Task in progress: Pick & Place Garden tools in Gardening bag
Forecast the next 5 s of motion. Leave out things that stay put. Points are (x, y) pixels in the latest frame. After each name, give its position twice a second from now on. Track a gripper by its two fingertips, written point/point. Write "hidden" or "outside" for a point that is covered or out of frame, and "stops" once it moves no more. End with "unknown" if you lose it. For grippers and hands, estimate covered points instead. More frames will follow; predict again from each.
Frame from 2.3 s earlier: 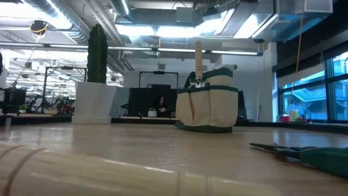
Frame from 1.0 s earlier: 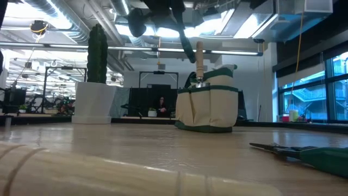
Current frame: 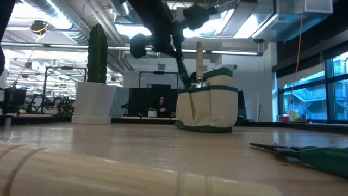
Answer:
beige and green gardening bag: (207, 103) (207, 103) (207, 103) (214, 104) (211, 104) (207, 104) (204, 105) stops
green pruning shears: (182, 68) (182, 71) (188, 77) (196, 77) (190, 84) (186, 90) (185, 94) (184, 94) (186, 91) stops
wooden-handled garden tool: (200, 77) (199, 77) (198, 78) (210, 77) (203, 80) (198, 82) (196, 85) stops
robot's left gripper: (180, 56)/(182, 55) (177, 61)/(178, 60) (190, 70)/(192, 70) (202, 59)/(203, 58) (194, 69)/(196, 69) (183, 79)/(185, 79) (174, 96)/(176, 96) (185, 84)/(188, 84) (186, 82)/(195, 82) (181, 62)/(191, 61) (175, 37)/(180, 35)

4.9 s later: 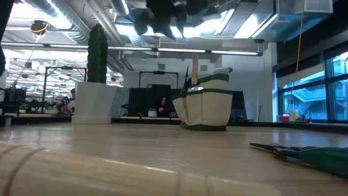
robot's left gripper: (177, 39)/(184, 36) (178, 30)/(178, 30) (206, 11)/(206, 11) (164, 49)/(164, 49) (152, 75)/(152, 74) (158, 90)/(162, 84) (167, 89)/(172, 82) (172, 99)/(178, 92) (169, 100)/(175, 94) (169, 100)/(175, 94) (178, 100)/(182, 97)
robot's right gripper: outside outside outside outside (237, 29)/(237, 29) (242, 69)/(242, 69) stops

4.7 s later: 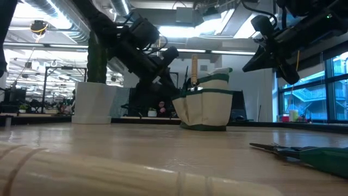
beige and green gardening bag: (203, 105) (203, 105) (197, 104) (183, 102) (173, 102) (172, 102) (170, 102) stops
green pruning shears: (184, 90) (184, 90) (177, 90) (167, 88) (159, 87) (157, 88) (154, 89) (154, 89) (154, 89) (154, 89) (151, 90)
wooden-handled garden tool: (195, 85) (195, 85) (187, 84) (176, 81) (166, 81) (163, 81) (160, 82) (160, 82) (160, 82) (160, 82) (156, 82)
robot's left gripper: (174, 99)/(179, 94) (174, 103)/(179, 100) (175, 106)/(175, 106) (163, 87)/(163, 86) (152, 96)/(152, 96) (151, 97)/(153, 96) (141, 85)/(147, 82) (161, 53)/(161, 53) (167, 51)/(167, 51) (165, 61)/(165, 61) (164, 59)/(164, 59)

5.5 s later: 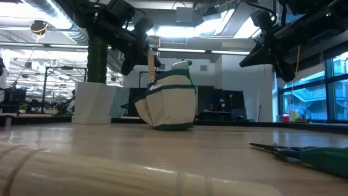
robot's left gripper: (161, 65)/(161, 65) (164, 48)/(164, 48) (152, 30)/(152, 30) outside outside outside outside outside outside outside outside
robot's right gripper: (239, 66)/(239, 66) (239, 66)/(239, 66) (239, 49)/(239, 49) (304, 28)/(303, 35) outside outside outside outside outside outside outside

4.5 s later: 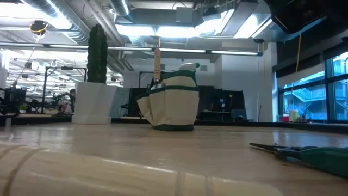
green needle-nose garden snips: (310, 157) (310, 157) (310, 157) hidden hidden hidden hidden hidden hidden (223, 13) (219, 37)
robot's left gripper: outside outside outside outside outside outside outside outside outside (195, 6)/(196, 5) (185, 23)/(186, 22)
robot's right gripper: outside outside outside outside outside outside outside outside outside (227, 8)/(226, 10) (215, 49)/(215, 51)

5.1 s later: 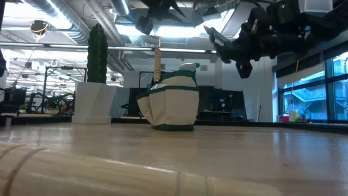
robot's left gripper: (183, 21)/(185, 18) (184, 21)/(190, 12) (183, 26)/(189, 18) (186, 27)/(192, 18) (189, 25)/(195, 16) (190, 25)/(196, 17) (199, 31)/(206, 21) (199, 30)/(205, 21) (201, 29)/(202, 26) (200, 26)/(201, 26) (203, 24)/(206, 19)
robot's right gripper: (216, 51)/(215, 53) (220, 58)/(219, 59) (225, 57)/(225, 58) (223, 54)/(222, 55) (222, 54)/(222, 54) (221, 53)/(221, 53) (222, 54)/(221, 54) (224, 57)/(224, 57) stops

